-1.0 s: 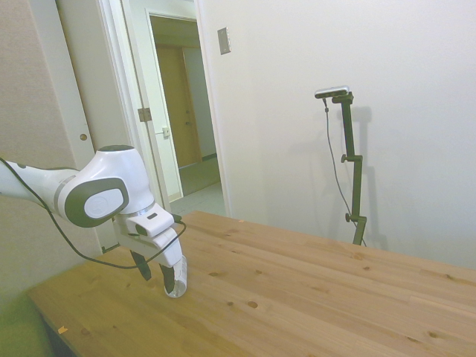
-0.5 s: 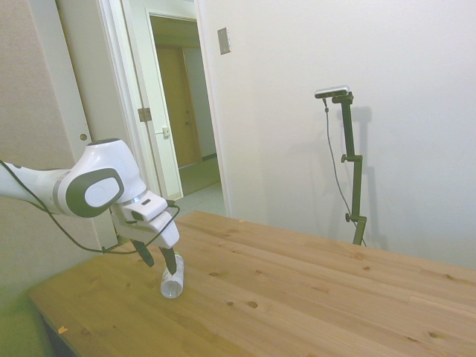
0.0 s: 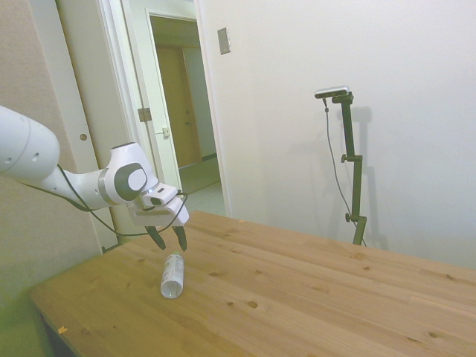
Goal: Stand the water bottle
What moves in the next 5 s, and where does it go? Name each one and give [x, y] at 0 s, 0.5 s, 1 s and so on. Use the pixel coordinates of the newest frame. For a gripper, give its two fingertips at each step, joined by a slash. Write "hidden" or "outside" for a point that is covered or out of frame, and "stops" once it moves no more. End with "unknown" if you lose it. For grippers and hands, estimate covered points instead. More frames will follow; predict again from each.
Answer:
white water bottle with green cap: [173, 275] [173, 275] [173, 275] [172, 276] [169, 276] [168, 275] [174, 256] [200, 226] [216, 220] [228, 234] [234, 242]
gripper: [184, 247]/[165, 246] [181, 252]/[162, 251] [182, 255]/[162, 255] [185, 257]/[165, 257] [183, 258]/[169, 258] [183, 258]/[176, 258] [187, 232]/[182, 232] [200, 195]/[197, 194] [210, 191]/[206, 190] [226, 205]/[222, 202] [233, 215]/[229, 212]

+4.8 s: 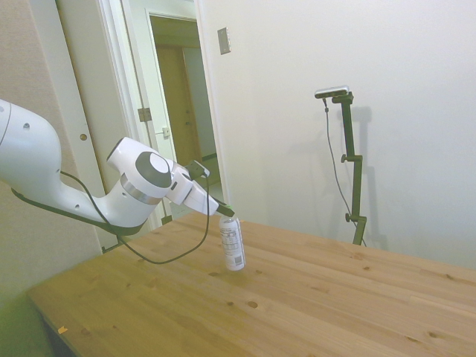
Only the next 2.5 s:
gripper: [230, 212]/[227, 209] [234, 219]/[231, 216] [232, 219]/[229, 216] [230, 220]/[222, 212] [203, 212]/[189, 201] [177, 225]/[160, 216]

